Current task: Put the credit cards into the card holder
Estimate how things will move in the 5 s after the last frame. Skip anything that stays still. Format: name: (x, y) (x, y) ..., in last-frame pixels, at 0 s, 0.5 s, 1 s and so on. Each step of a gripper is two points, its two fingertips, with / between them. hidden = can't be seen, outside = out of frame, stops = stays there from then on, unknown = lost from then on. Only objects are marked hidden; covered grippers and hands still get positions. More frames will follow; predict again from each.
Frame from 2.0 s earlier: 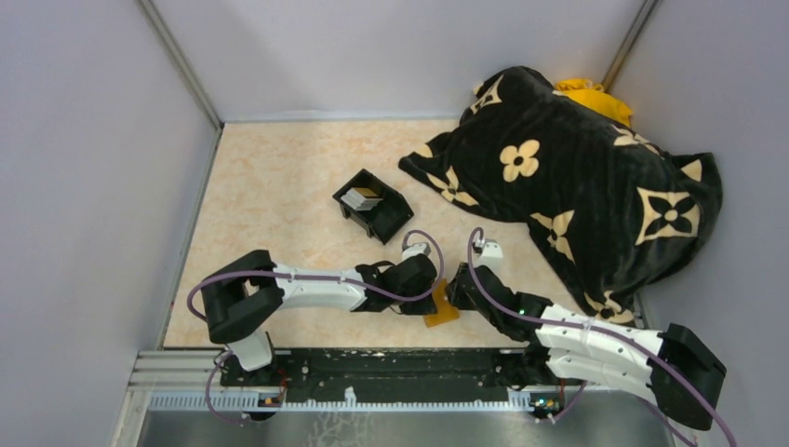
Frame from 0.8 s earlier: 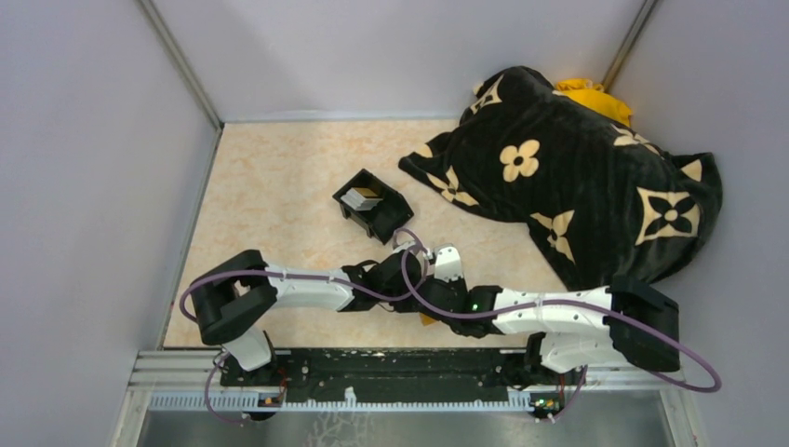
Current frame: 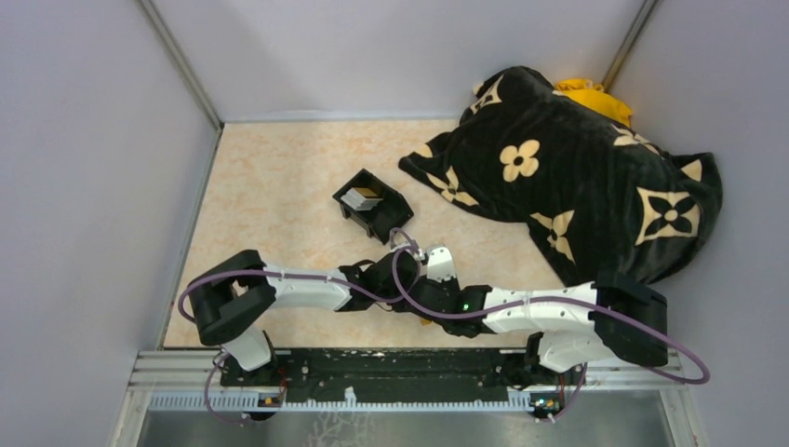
orange card holder: (433, 304) (432, 304) (427, 303) (420, 301) (413, 299) stops
robot's left gripper: (429, 306)/(429, 306) (429, 307)/(429, 307) (426, 307)/(426, 307) (417, 304)/(420, 304) (407, 303)/(411, 303) (401, 299)/(406, 298) stops
robot's right gripper: (435, 295)/(444, 292) (437, 293)/(442, 291) (439, 289)/(440, 288) (435, 288)/(436, 288) (427, 289)/(428, 289) (426, 291)/(427, 291) (423, 291)/(423, 290) (419, 291)/(420, 290) stops

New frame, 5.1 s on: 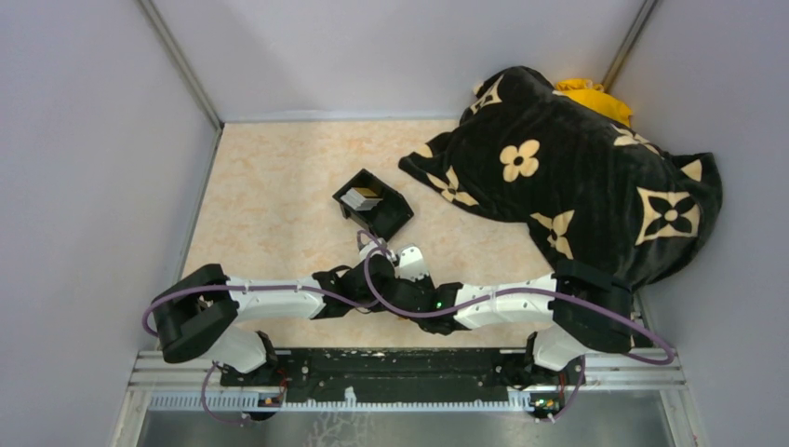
robot's right gripper: (416, 293)/(417, 293) (419, 293)/(419, 293) (417, 292)/(418, 291) (416, 292)/(422, 289) (420, 291)/(425, 288) stops

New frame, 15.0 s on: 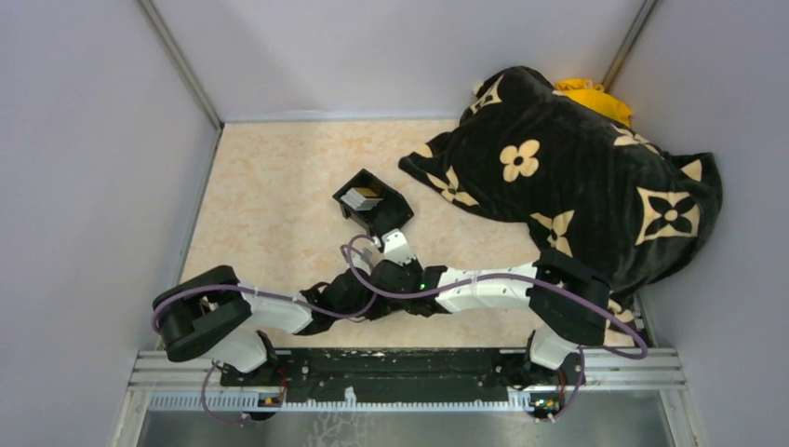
orange card holder: hidden hidden hidden hidden hidden hidden hidden (402, 279) (402, 258) (398, 255) (396, 254)
robot's left gripper: (402, 305)/(406, 304) (400, 305)/(404, 303) (399, 304)/(403, 302) (399, 303)/(403, 301) (399, 302)/(404, 301) (400, 302)/(404, 301) (400, 302)/(404, 300) (400, 300)/(404, 298) (403, 297)/(407, 295) (379, 279)/(384, 278) (384, 244)/(389, 244)
robot's right gripper: (411, 277)/(412, 277) (411, 279)/(412, 279) (414, 281)/(415, 281) (415, 282)/(415, 282) (414, 283)/(415, 282) (414, 283)/(415, 283) (414, 282)/(415, 282) (411, 275)/(412, 274) (409, 256)/(409, 256) (403, 252)/(404, 252) (399, 252)/(400, 252)

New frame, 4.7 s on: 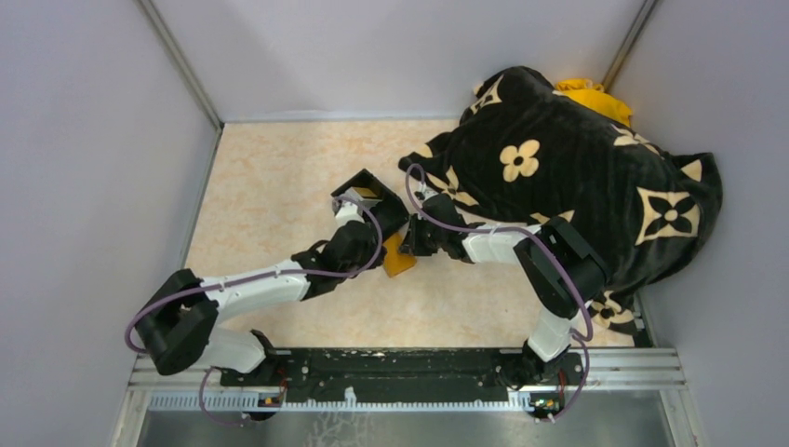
robot's right gripper: (400, 252)/(401, 252) (400, 252)/(400, 252) (401, 251)/(404, 251) (407, 255)/(412, 255) (409, 247)/(418, 247) (406, 240)/(416, 241) (402, 245)/(411, 245) stops

